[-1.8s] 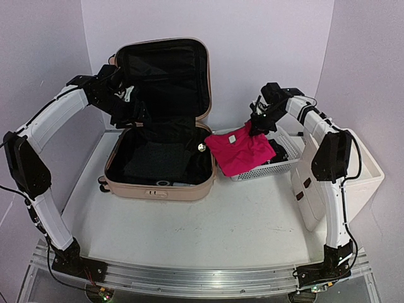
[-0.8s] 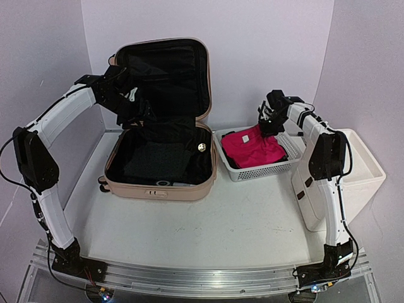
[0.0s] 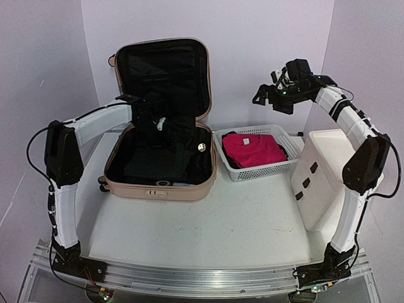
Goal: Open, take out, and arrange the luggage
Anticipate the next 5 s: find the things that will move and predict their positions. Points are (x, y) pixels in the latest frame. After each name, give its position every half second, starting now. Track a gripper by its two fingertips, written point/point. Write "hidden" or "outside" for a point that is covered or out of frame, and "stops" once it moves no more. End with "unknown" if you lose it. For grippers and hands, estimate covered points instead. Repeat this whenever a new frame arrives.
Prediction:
dark grey dotted cloth: (158, 161) (158, 161) (158, 161) (158, 161) (157, 161) (155, 161) (153, 160) (152, 161) (152, 162) (165, 156) (202, 146)
robot's left gripper: (155, 154)/(175, 153) (165, 165)/(182, 172) (165, 167)/(184, 175) (169, 170)/(182, 175) (173, 172)/(177, 173) (167, 170)/(169, 170) (166, 165)/(168, 165) (168, 166)/(169, 166) (155, 156)/(170, 156) (134, 132)/(150, 131) (136, 132)/(152, 130)
robot's right gripper: (255, 102)/(274, 109) (251, 118)/(269, 129) (248, 121)/(264, 133) (230, 129)/(247, 141) (216, 126)/(232, 139) (193, 131)/(204, 145) (174, 146)/(187, 163) (168, 156)/(176, 169) (169, 158)/(170, 160) (171, 149)/(172, 150) (200, 128)/(200, 129)

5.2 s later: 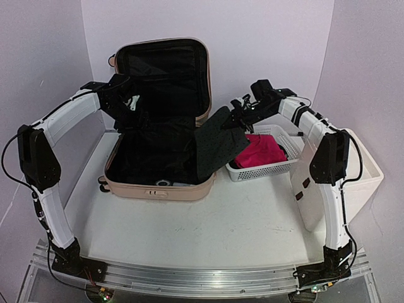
dark grey dotted cloth: (218, 141) (248, 137) (252, 134) (252, 142) (254, 145) (255, 146) (255, 146) (255, 146) (255, 146) (255, 146) (257, 144)
robot's left gripper: (136, 132)/(151, 131) (142, 131)/(156, 127) (147, 131)/(160, 127) (149, 132)/(162, 127) (149, 133)/(162, 128) (148, 135)/(161, 130) (148, 139)/(161, 134) (144, 144)/(159, 138) (143, 148)/(159, 142) (147, 148)/(162, 141) (148, 142)/(163, 135)
robot's right gripper: (221, 129)/(222, 130) (253, 125)/(254, 126) (256, 123)/(257, 123) (256, 134)/(257, 134) (250, 138)/(269, 130) (259, 123)/(281, 117) (233, 130)/(255, 131) (234, 142)/(256, 144) (267, 138)/(291, 134) (242, 169)/(253, 155) (234, 173)/(238, 164)

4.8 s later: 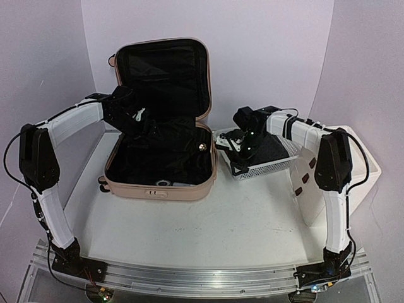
red shirt: (254, 150) (258, 143) hidden (274, 135) stops
dark grey dotted cloth: (255, 146) (261, 141) (276, 133) stops
white perforated basket: (258, 151) (261, 146) (276, 139) stops
white drawer cabinet: (333, 174) (333, 174) (333, 174) (333, 174) (333, 174) (333, 174) (333, 174) (331, 177) (323, 182) (310, 185) (299, 186)
white top drawer with brown handle: (338, 163) (338, 163) (338, 163) (338, 163) (338, 163) (338, 163) (338, 163) (337, 165) (328, 169) (313, 173) (302, 173)
robot's left gripper: (148, 147)/(163, 140) (149, 141)/(164, 134) (150, 142)/(164, 135) (150, 142)/(165, 135) (151, 143)/(165, 136) (151, 145)/(165, 137) (151, 145)/(166, 137) (150, 151)/(165, 143) (153, 148)/(168, 141) (224, 145)/(234, 151) (258, 167)/(262, 178)
robot's right gripper: (234, 174)/(241, 161) (236, 164)/(239, 159) (251, 151)/(254, 149) (245, 141)/(263, 133) (302, 125)/(323, 124) (310, 143)/(318, 143) (314, 146)/(319, 146) (315, 146)/(317, 146) (308, 147)/(310, 148) (285, 150)/(287, 151) (274, 150)/(277, 151)

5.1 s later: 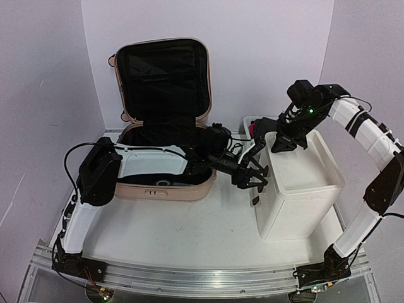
white drawer cabinet: (297, 186) (297, 186) (298, 185) (300, 185) (305, 185) (306, 186) stops
white top drawer with brown handle: (299, 173) (299, 173) (296, 173) (289, 173) (285, 174) stops
robot's left gripper: (263, 171)/(267, 183) (265, 170)/(267, 176) (266, 172)/(267, 173) (254, 173)/(255, 174) (240, 165)/(250, 176) (193, 122)/(204, 116) (192, 153)/(199, 141) (196, 151)/(201, 139) (201, 152)/(206, 141) (201, 152)/(204, 142) (202, 152)/(205, 146)
robot's right gripper: (272, 151)/(273, 151) (273, 152)/(278, 154) (267, 148)/(281, 150) (275, 149)/(278, 149) (283, 151)/(286, 151) stops

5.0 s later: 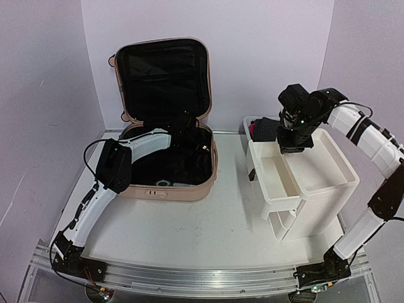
small bottle with gold cap: (204, 149) (199, 154) (195, 160) (191, 167) (184, 154) (203, 129) (252, 143) (254, 150) (254, 157) (254, 162) (254, 162)
robot's left gripper: (202, 152)/(205, 146) (198, 153)/(204, 147) (193, 162)/(199, 158) (192, 172)/(201, 168) (185, 156)/(193, 153) (210, 132)/(217, 125) (260, 144)/(266, 135) (260, 157)/(265, 147) (261, 162)/(271, 145) (231, 141)/(240, 127) (242, 153)/(245, 150)
robot's right gripper: (284, 151)/(286, 151) (284, 150)/(286, 150) (284, 150)/(286, 150) (284, 150)/(286, 150) (284, 150)/(286, 150) (282, 150)/(285, 150) (277, 148)/(280, 148) stops

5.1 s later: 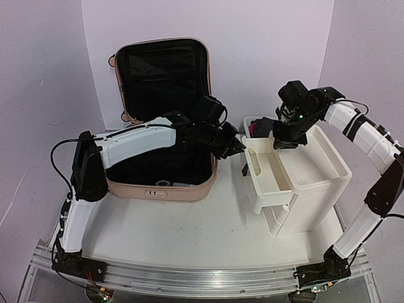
white drawer cabinet: (302, 180) (303, 178) (301, 177) (297, 177) stops
white top drawer with brown handle: (278, 170) (283, 166) (278, 167) (279, 167) (298, 165) (297, 165) (297, 165) (297, 164) (298, 163) (299, 164) (300, 165)
small bottle with gold cap: (254, 162) (262, 158) (258, 160) (252, 159) hidden hidden hidden hidden hidden hidden hidden
robot's left gripper: (243, 151)/(245, 149) (254, 145)/(255, 142) (239, 156)/(243, 149) (232, 168)/(232, 168) (267, 159)/(267, 159) (240, 174)/(249, 167) (237, 174)/(243, 182) (235, 182)/(238, 192) (237, 179)/(241, 188) (255, 185)/(258, 195) (258, 183)/(262, 192)
robot's right gripper: (275, 147)/(278, 147) (279, 145)/(281, 145) (273, 145)/(275, 145) (270, 144)/(273, 145) (267, 143)/(269, 144) (263, 142)/(263, 142) (265, 143)/(273, 144) (267, 150)/(278, 150) (270, 150)/(273, 149) (270, 152)/(272, 151) (271, 152)/(274, 152)

